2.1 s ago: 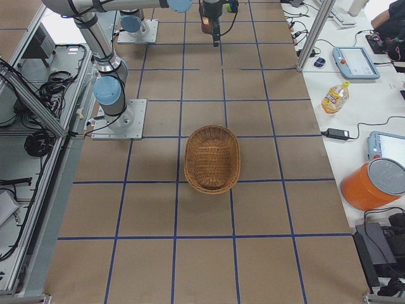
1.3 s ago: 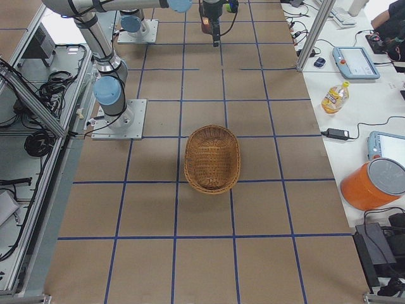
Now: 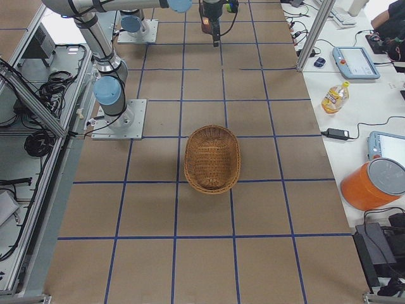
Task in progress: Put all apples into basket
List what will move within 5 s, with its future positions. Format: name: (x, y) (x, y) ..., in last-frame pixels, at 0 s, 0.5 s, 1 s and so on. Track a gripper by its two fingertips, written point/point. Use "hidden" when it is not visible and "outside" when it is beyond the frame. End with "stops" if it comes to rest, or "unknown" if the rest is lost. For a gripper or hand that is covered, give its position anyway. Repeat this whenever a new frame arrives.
red-yellow apple: (207, 27) (207, 27) (207, 27) (207, 27) (207, 27) (207, 27) (207, 27) (207, 27) (207, 26) (211, 33) (218, 44)
robot's left gripper: outside outside outside (217, 2)/(216, 9) (214, 8)/(213, 16) (211, 15)/(210, 23) (208, 18)/(208, 26) (209, 21)/(208, 28) (210, 21)/(210, 27) (213, 26)/(214, 31) (219, 40)/(222, 45)

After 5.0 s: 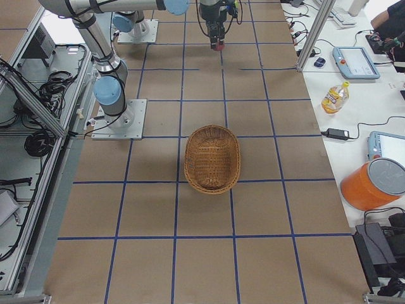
red-yellow apple: (218, 45) (221, 54) (223, 62) (224, 65) (224, 65) (224, 65) (224, 65) (223, 65) (222, 65) (221, 65) (223, 84)
dark red apple: hidden hidden hidden hidden hidden hidden (204, 9) (204, 9) (204, 9) (205, 9) (211, 22)
robot's left gripper: (220, 42)/(222, 47) (223, 55)/(226, 61) (226, 50)/(229, 57) (228, 29)/(229, 37) (224, 9)/(222, 16) outside/(214, 6) outside/(207, 5) (208, 3)/(205, 9) (207, 6)/(204, 12) (208, 7)/(205, 12) (218, 13)/(216, 18)
robot's right gripper: (210, 36)/(213, 48) (210, 36)/(213, 48) (211, 36)/(213, 48) (213, 36)/(216, 48) (223, 38)/(225, 50) (226, 45)/(228, 55) (229, 58)/(231, 67) (228, 62)/(230, 72) (225, 59)/(227, 69) (222, 62)/(224, 71) (230, 61)/(231, 70)

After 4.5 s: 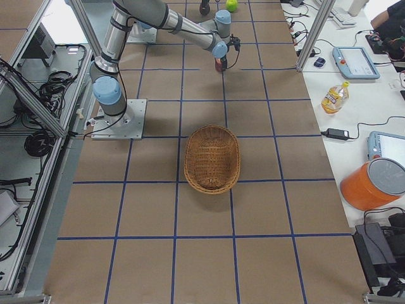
red-yellow apple: (221, 65) (223, 84) (225, 103) (224, 129) (219, 165) (221, 173) stops
dark red apple: (204, 9) (211, 22) (217, 35) (222, 48) (225, 60) (234, 63) (238, 62) stops
robot's left gripper: (207, 8)/(205, 13) (218, 12)/(216, 18) (221, 31)/(221, 36) (222, 49)/(224, 55) (225, 55)/(227, 61) (233, 43)/(234, 48) (237, 14)/(236, 20) outside outside outside/(231, 4) outside/(228, 6)
robot's right gripper: (222, 62)/(224, 71) (229, 60)/(231, 69) (232, 88)/(234, 99) (222, 136)/(226, 149) (220, 164)/(225, 179) (216, 165)/(223, 182) (224, 123)/(233, 138) (229, 83)/(232, 96) (233, 58)/(233, 70) (241, 50)/(240, 61) (239, 52)/(238, 63)

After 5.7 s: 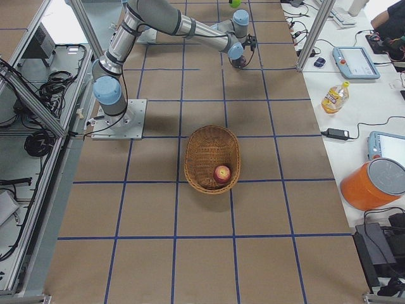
dark red apple: (239, 61) (237, 71) (235, 81) (231, 93) (223, 117) (214, 142) (207, 163) (203, 162) (200, 161) stops
green apple: (235, 3) hidden hidden hidden hidden hidden (221, 63) stops
robot's left gripper: outside/(231, 3) (227, 2)/(224, 5) (220, 16)/(219, 18) (221, 39)/(222, 43) (219, 56)/(220, 62) (219, 56)/(221, 63) (224, 38)/(226, 43) (218, 5)/(219, 13) outside/(212, 0) outside outside/(204, 2)
robot's right gripper: (238, 56)/(237, 68) (239, 55)/(239, 66) (238, 59)/(236, 69) (230, 91)/(230, 102) (218, 132)/(220, 146) (214, 143)/(217, 158) (206, 138)/(208, 155) (224, 101)/(227, 117) (233, 63)/(233, 77) (236, 47)/(231, 59) (230, 51)/(227, 61)

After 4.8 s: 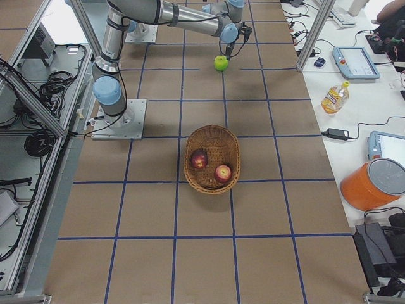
green apple: (221, 63) (221, 63) (221, 63) (221, 63) (221, 63) (230, 63) (227, 90) (223, 117) (219, 145) (219, 151) (219, 153)
robot's right gripper: (232, 49)/(229, 60) (227, 52)/(226, 62) (224, 54)/(224, 65) (222, 59)/(222, 69) (223, 59)/(224, 68) (232, 61)/(233, 72) (232, 93)/(236, 106) (221, 122)/(224, 137) (217, 126)/(221, 143) (220, 117)/(223, 133) (224, 77)/(227, 93)

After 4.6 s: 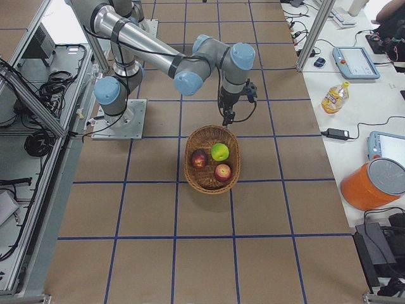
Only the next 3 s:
robot's right gripper: (221, 110)/(225, 126) (225, 65)/(226, 81) (218, 30)/(218, 42) (209, 28)/(210, 40) (205, 34)/(206, 46) (210, 38)/(210, 52) (215, 39)/(214, 52)

